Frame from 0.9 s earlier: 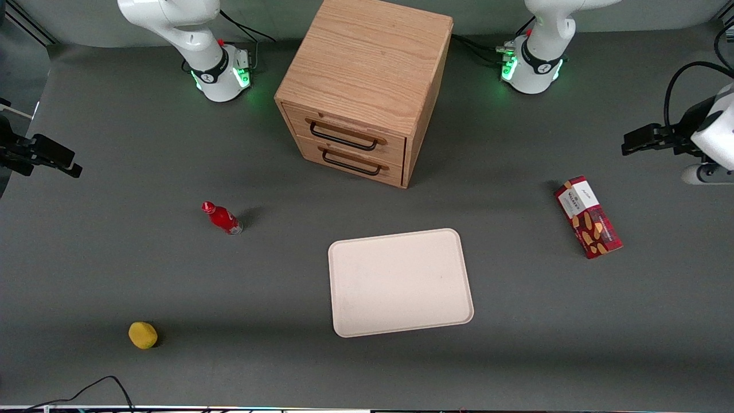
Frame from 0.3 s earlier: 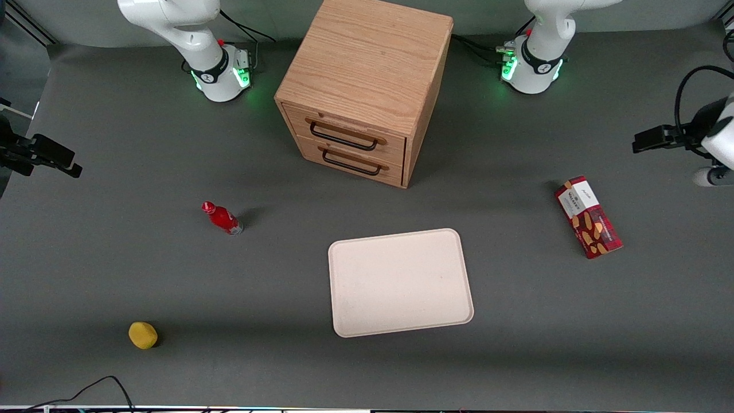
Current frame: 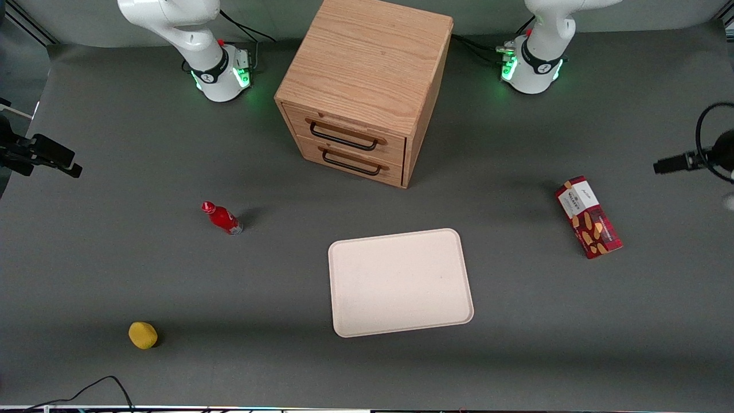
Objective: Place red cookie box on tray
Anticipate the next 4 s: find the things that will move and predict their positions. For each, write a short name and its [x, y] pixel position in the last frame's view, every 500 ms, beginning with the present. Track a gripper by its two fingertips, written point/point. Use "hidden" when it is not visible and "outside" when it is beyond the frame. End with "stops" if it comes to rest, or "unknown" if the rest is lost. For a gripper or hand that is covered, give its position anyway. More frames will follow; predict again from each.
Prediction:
red cookie box: [588, 217] [588, 217] [588, 217] [590, 217] [590, 221] [518, 225] [471, 258] [457, 267] [456, 267]
gripper: [656, 168]/[700, 160] [617, 217]/[651, 206] [578, 229]/[606, 218] [587, 221]/[593, 218] [601, 224]/[607, 223] [505, 227]/[510, 225] [461, 264]/[466, 263] [457, 268]/[481, 264] [548, 216]/[591, 208]

